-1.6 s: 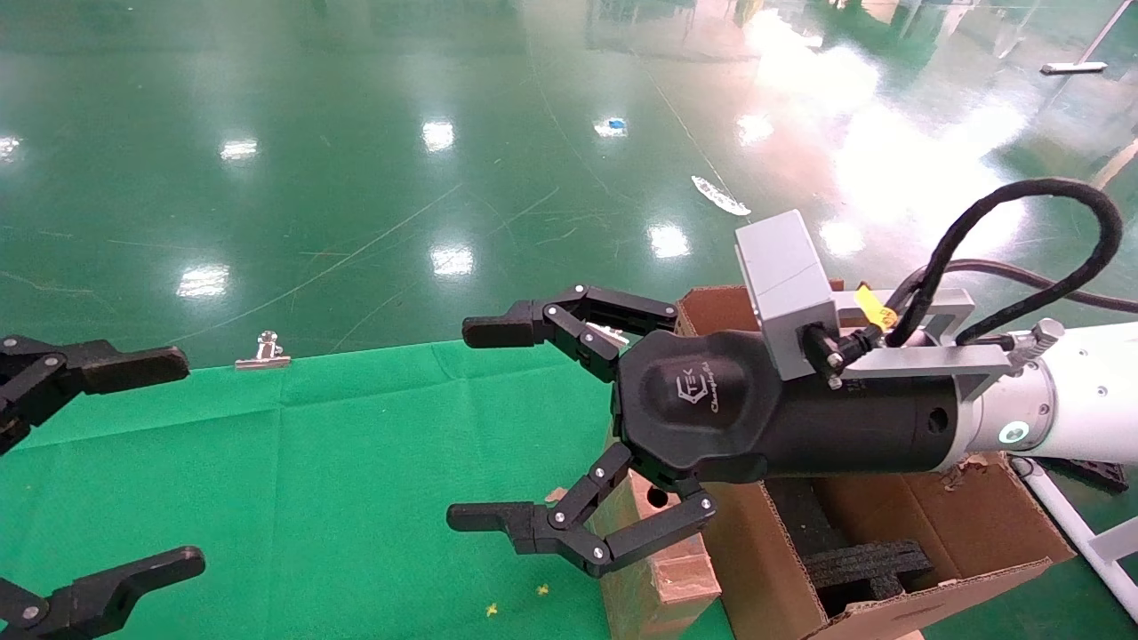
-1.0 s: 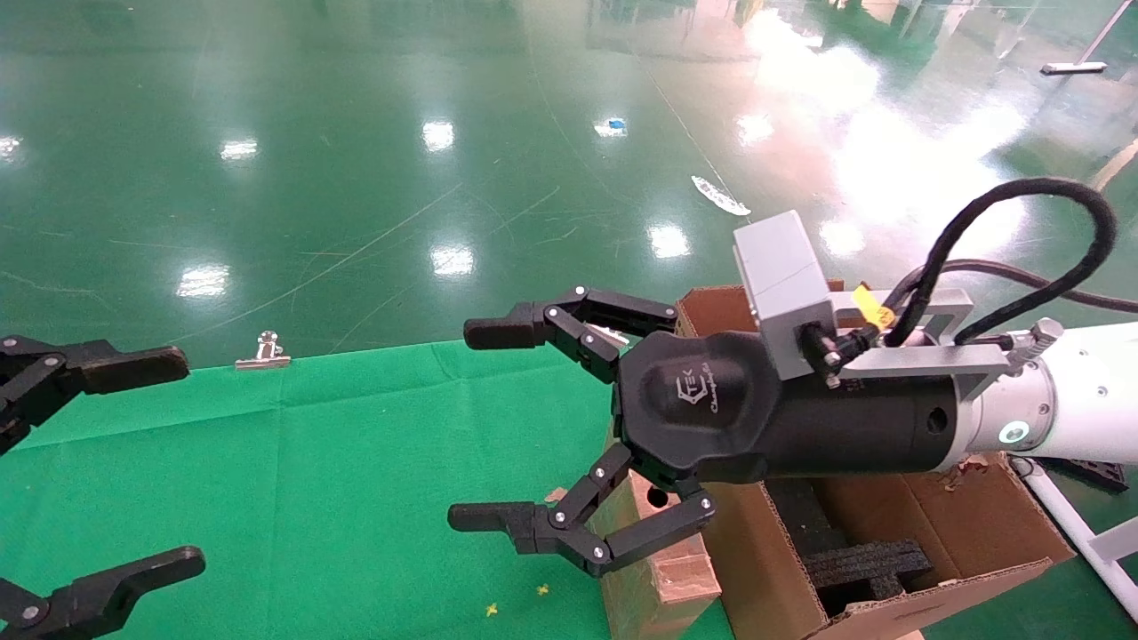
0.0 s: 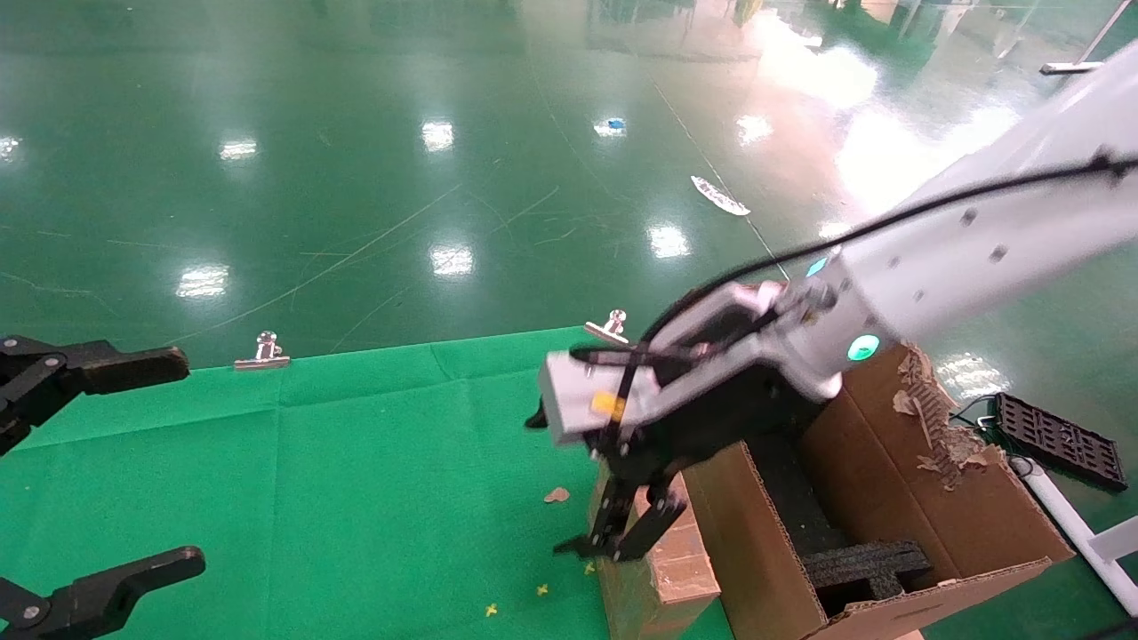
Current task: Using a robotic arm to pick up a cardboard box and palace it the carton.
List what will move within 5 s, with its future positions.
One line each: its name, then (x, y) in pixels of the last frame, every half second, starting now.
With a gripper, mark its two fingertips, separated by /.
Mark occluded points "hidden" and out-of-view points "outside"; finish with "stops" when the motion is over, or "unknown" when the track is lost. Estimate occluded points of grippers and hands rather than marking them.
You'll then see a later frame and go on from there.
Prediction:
small brown cardboard box: (651, 530) (651, 530) (651, 530) (651, 530) (651, 530) (656, 529) (661, 528) (669, 404) (679, 196) (865, 209) (918, 377)
robot's left gripper: outside/(41, 450) outside/(41, 450) outside/(41, 450) outside/(41, 450) outside/(41, 450) outside/(41, 450) outside/(45, 452) (75, 611)/(67, 467) (96, 559)/(92, 499) (99, 535)/(98, 520) (99, 535)/(98, 520)
robot's right gripper: (567, 560)/(542, 464) (657, 526)/(631, 438) (705, 558)/(676, 470) (679, 515)/(702, 443) (634, 533)/(684, 486) (640, 552)/(688, 502) (653, 562)/(694, 516) (653, 540)/(677, 513) (667, 300)/(679, 292) (865, 229)/(878, 223) (913, 375)/(926, 372)

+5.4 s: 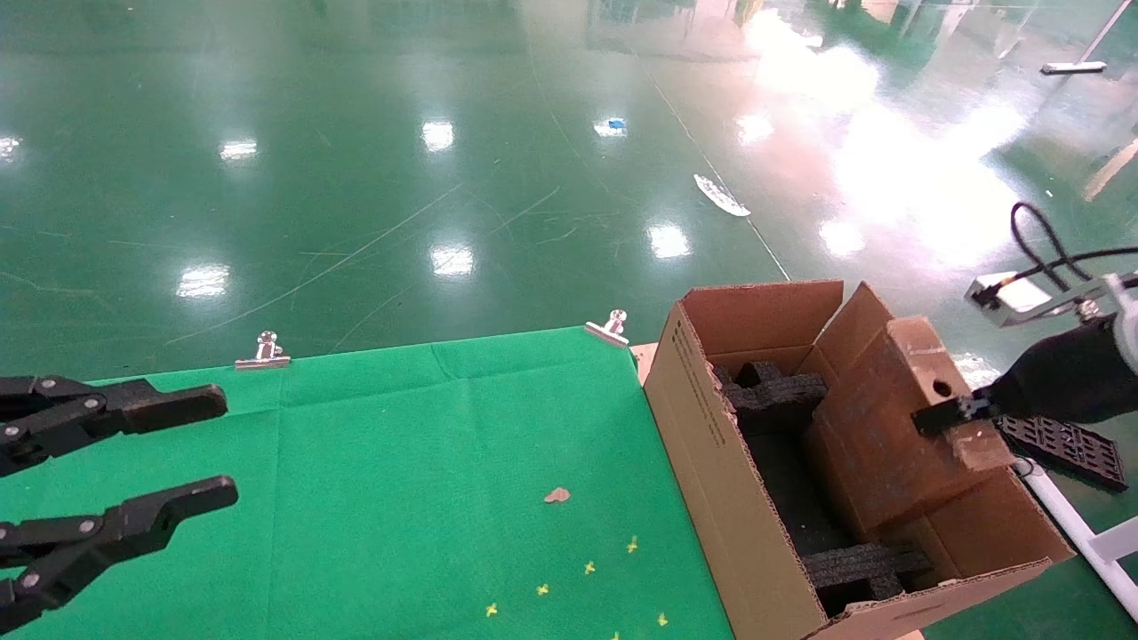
small brown cardboard box: (910, 428) (896, 446) (870, 460) (861, 467) (862, 465) (845, 474) (832, 482) stops
robot's left gripper: (97, 555)/(93, 503) (79, 604)/(71, 471) outside/(46, 453) outside/(41, 450) stops
robot's right gripper: (914, 427)/(927, 424) (905, 458)/(917, 455) (871, 475)/(882, 472) (861, 486)/(870, 483) (862, 481)/(876, 476) (851, 477)/(884, 465) (838, 413)/(886, 395) (852, 240)/(910, 215) (830, 206)/(887, 173) (695, 260)/(736, 218) (580, 331)/(610, 270)

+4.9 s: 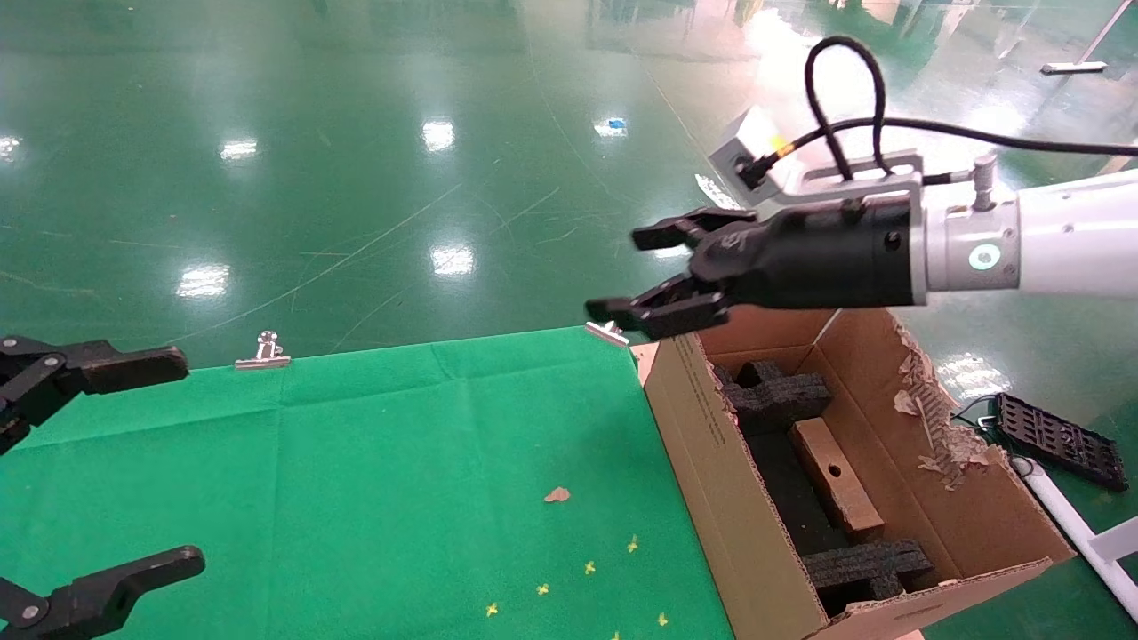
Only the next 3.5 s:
robot's right gripper: (601, 316)/(633, 260) (513, 398)/(534, 313) (475, 501)/(483, 366) (475, 531)/(479, 379) (474, 523)/(479, 376) stops

